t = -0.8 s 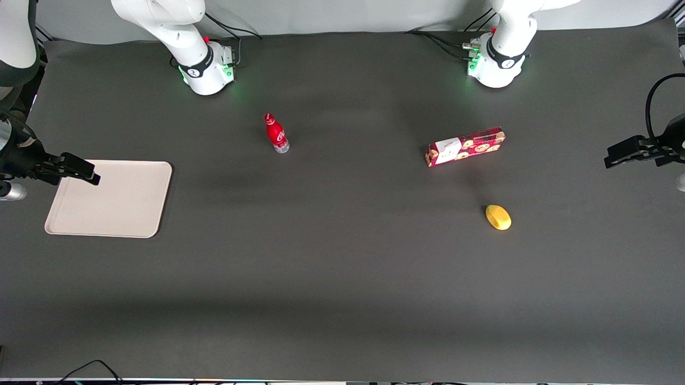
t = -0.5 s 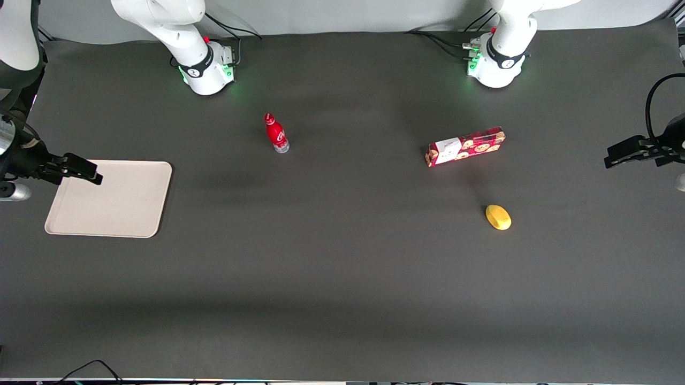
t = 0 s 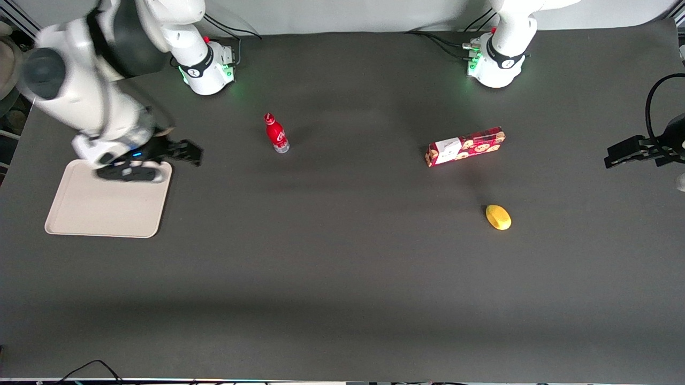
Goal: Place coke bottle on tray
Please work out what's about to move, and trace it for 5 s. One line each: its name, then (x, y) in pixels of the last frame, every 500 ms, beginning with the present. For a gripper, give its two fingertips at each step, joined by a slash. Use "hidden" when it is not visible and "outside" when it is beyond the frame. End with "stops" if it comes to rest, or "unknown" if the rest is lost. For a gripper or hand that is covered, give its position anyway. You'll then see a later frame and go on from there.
red coke bottle: (277, 134) (277, 134) (277, 134) (277, 134) (277, 134) (277, 134) (277, 134) (209, 136) (142, 139) (74, 143) (17, 166)
gripper: (163, 162)/(198, 163) (233, 127)/(265, 131) (248, 128)/(277, 130) (253, 123)/(282, 126) (255, 120)/(284, 122) (263, 122)/(277, 123) (267, 122)/(276, 123) (253, 127)/(264, 129) (172, 121)/(185, 123) (43, 122)/(57, 122) outside

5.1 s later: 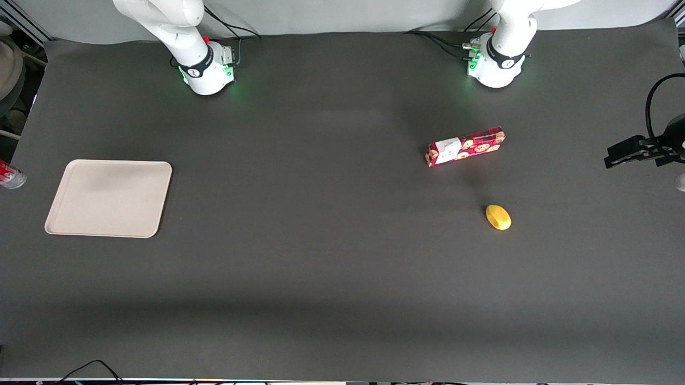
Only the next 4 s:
red coke bottle: (2, 172) (17, 193) (41, 194) (49, 196) stops
gripper: outside outside (13, 185)/(24, 183) (24, 187)/(35, 186) (18, 189)/(38, 186) outside/(17, 192) (7, 224)/(47, 221) (66, 176)/(104, 178) (60, 150)/(97, 154)

